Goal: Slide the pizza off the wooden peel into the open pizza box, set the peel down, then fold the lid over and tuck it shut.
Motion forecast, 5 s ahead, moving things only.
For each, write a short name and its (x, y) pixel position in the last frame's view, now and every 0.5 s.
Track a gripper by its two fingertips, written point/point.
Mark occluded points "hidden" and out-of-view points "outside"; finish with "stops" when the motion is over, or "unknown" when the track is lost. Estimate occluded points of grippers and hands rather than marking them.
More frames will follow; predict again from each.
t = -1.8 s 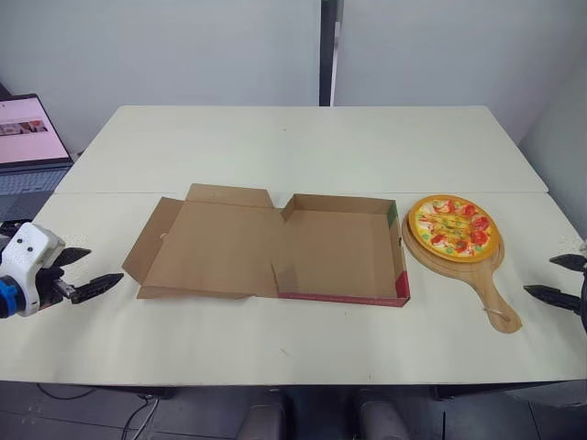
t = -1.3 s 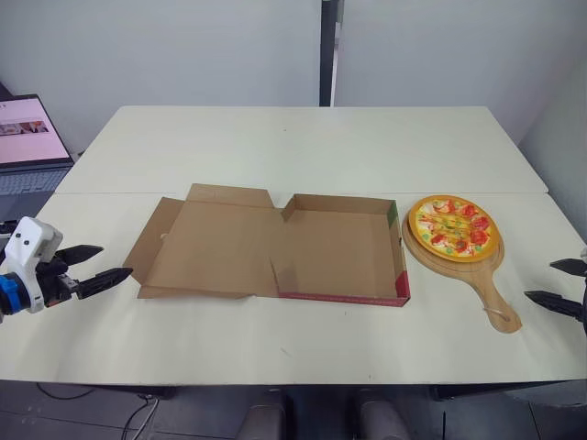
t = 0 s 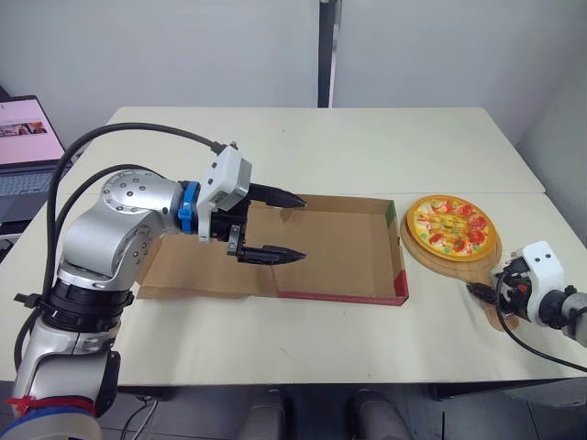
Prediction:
toy pizza: (453, 227) (455, 222) (460, 195) (423, 180) (371, 198) (350, 224) (330, 251) (332, 254) stops
wooden pizza peel: (459, 250) (460, 245) (467, 217) (434, 200) (386, 213) (377, 219) (379, 211) (427, 215) (475, 218) (492, 243) (487, 244)
left gripper: (306, 204)/(306, 256) (304, 194)/(304, 245) (293, 191)/(294, 240) (270, 198)/(273, 245) (251, 213)/(255, 259) (247, 222)/(249, 268) (244, 224)/(246, 270) (278, 209)/(282, 257) (311, 194)/(318, 244) (342, 194)/(351, 247) (323, 197)/(337, 244)
right gripper: (491, 273)/(466, 286) (491, 275)/(474, 281) (506, 250)/(490, 257) (484, 226)/(470, 238) (441, 225)/(432, 242) (432, 225)/(426, 242) (434, 215)/(428, 234) (472, 236)/(462, 248) (510, 256)/(496, 263) (519, 278)/(504, 282) (553, 269)/(514, 280)

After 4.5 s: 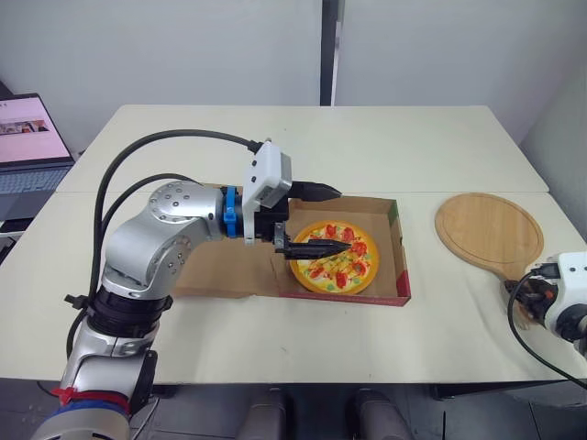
cardboard pizza box: (272, 247) (272, 247) (272, 247) (272, 247) (272, 247) (272, 243) (272, 240) (276, 243) (274, 241) (276, 225) (278, 209)
left gripper: (342, 194)/(351, 247) (323, 197)/(337, 244) (216, 195)/(248, 219) (206, 224)/(224, 244) (195, 252)/(200, 270) (194, 278)/(192, 289) (194, 281)/(193, 291) (200, 272)/(198, 284) (202, 269)/(201, 277) (211, 248)/(210, 254) (221, 226)/(220, 232)
right gripper: (519, 278)/(504, 282) (553, 269)/(514, 280) (420, 202)/(405, 246) (400, 202)/(391, 248) (381, 203)/(377, 251) (368, 203)/(368, 252) (366, 206)/(365, 255) (366, 206)/(365, 255) (366, 206)/(365, 255) (375, 196)/(372, 227) (383, 185)/(379, 200)

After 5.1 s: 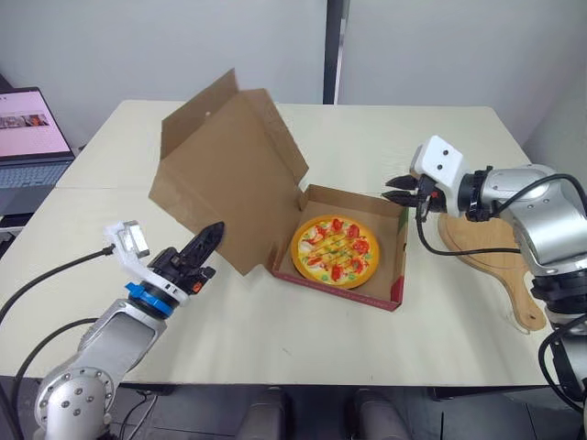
cardboard pizza box: (278, 205) (304, 207) (304, 208) (321, 206) (352, 206) (357, 206) (358, 205) (357, 203) (354, 203) (358, 203) (366, 200)
left gripper: (223, 222)/(222, 227) (256, 229)/(254, 234) (252, 233)/(250, 237) (263, 196)/(261, 200) (290, 168)/(288, 171) (297, 168)/(295, 171) (296, 167)/(294, 171) (288, 162)/(295, 171) (276, 155)/(293, 168) (280, 153)/(291, 161) (298, 150)/(304, 155)
right gripper: (385, 183)/(381, 194) (396, 191)/(394, 202) (398, 202)/(395, 208) (408, 236)/(405, 240) (412, 260)/(409, 265) (415, 241)/(413, 246) (421, 200)/(418, 204) (423, 176)/(419, 179) (419, 176)/(416, 179) (423, 175)/(420, 178) (431, 173)/(428, 176)

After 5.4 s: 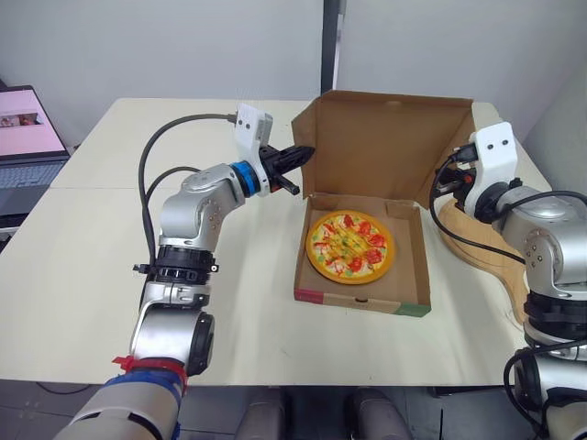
toy pizza: (349, 247) (349, 247) (348, 247) (344, 249) (341, 251) (339, 253) (338, 254) hidden hidden hidden hidden
cardboard pizza box: (373, 198) (373, 200) (368, 226) (359, 242) (353, 253) (349, 261) (349, 262) (346, 265) (343, 269) stops
left gripper: (313, 148)/(315, 150) (311, 150)/(314, 153) (305, 178)/(307, 181) (298, 192)/(301, 196) (294, 203)/(297, 207) (294, 210)/(297, 215) (293, 215)/(296, 220) (289, 219)/(291, 225) (284, 223)/(286, 230) (280, 227)/(282, 236) (264, 227)/(271, 241)
right gripper: (437, 170)/(435, 174) (436, 174)/(433, 178) (430, 203)/(427, 206) (424, 227)/(422, 231) (415, 248)/(413, 252) (423, 262)/(396, 275) (452, 272)/(427, 291) (443, 265)/(425, 281) (423, 254)/(413, 264) (404, 243)/(400, 247) (401, 246)/(398, 250)

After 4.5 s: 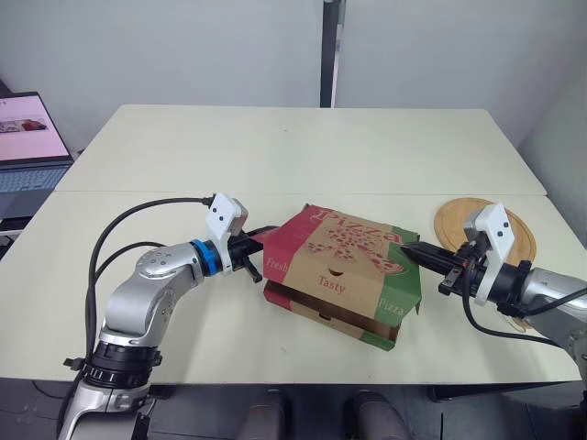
left gripper: (280, 227)/(282, 236) (264, 227)/(271, 241) (248, 227)/(261, 247) (239, 218)/(251, 237) (237, 212)/(245, 224) (245, 215)/(247, 218) (264, 221)/(266, 224) (274, 222)/(276, 224) (283, 224)/(285, 228) (276, 214)/(277, 217) (276, 214)/(278, 217)

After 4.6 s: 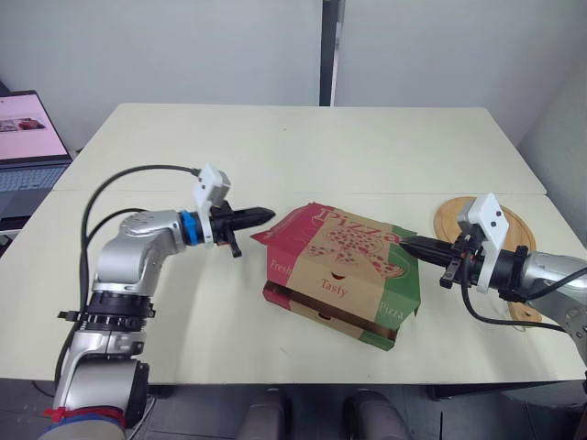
cardboard pizza box: (340, 272) (340, 273) (340, 273) (341, 272) (345, 265) (349, 258) (355, 249) (364, 235) (367, 232) (364, 229) (356, 241)
left gripper: (273, 212)/(275, 214) (276, 215)/(278, 218) (279, 218)/(281, 222) (283, 219)/(284, 223) (288, 209)/(290, 213) (293, 199)/(295, 203) (302, 190)/(303, 193) (315, 181)/(317, 183) (319, 178)/(321, 181) (313, 177)/(315, 180) (306, 194)/(308, 197)
right gripper: (402, 239)/(399, 243) (415, 252)/(412, 255) (427, 264)/(425, 267) (438, 274)/(435, 277) (440, 273)/(437, 276) (443, 271)/(440, 275) (443, 259)/(434, 264) (440, 231)/(417, 240) (437, 227)/(433, 230) (436, 213)/(432, 216) (428, 227)/(425, 230)

